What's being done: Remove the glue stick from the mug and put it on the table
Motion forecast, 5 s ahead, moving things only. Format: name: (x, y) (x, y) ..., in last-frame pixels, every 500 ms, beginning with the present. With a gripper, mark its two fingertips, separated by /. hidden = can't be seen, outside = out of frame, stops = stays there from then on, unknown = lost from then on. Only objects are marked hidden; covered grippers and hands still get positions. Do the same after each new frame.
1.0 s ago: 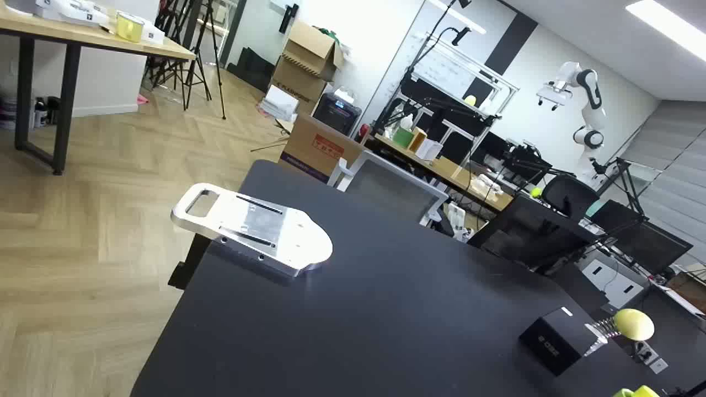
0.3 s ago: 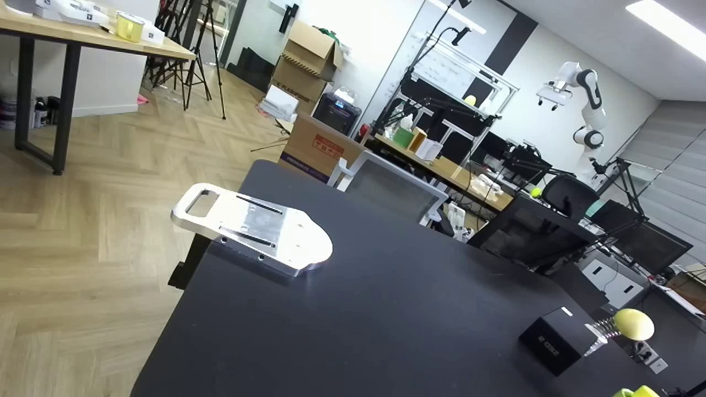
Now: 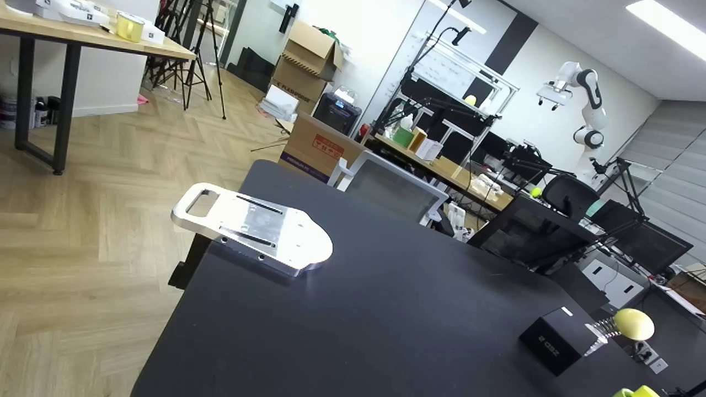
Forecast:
green and yellow glue stick: (644, 394) (644, 394) (644, 394) (644, 394) (644, 394) (644, 394) (644, 394) (644, 394) (647, 394) (658, 393) (676, 388)
black robot gripper: outside outside (682, 324)/(688, 302) (663, 359)/(671, 339) (652, 365)/(660, 343) (643, 362)/(650, 336) (628, 357)/(635, 329) (622, 366)/(626, 341) (631, 385)/(635, 366) (650, 390)/(656, 379) (676, 375)/(686, 366)

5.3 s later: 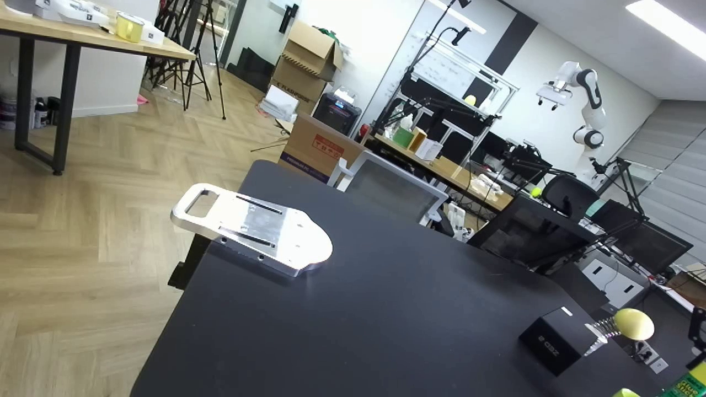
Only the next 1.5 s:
black robot gripper: (689, 367)/(702, 360) outside outside (684, 395)/(676, 388)

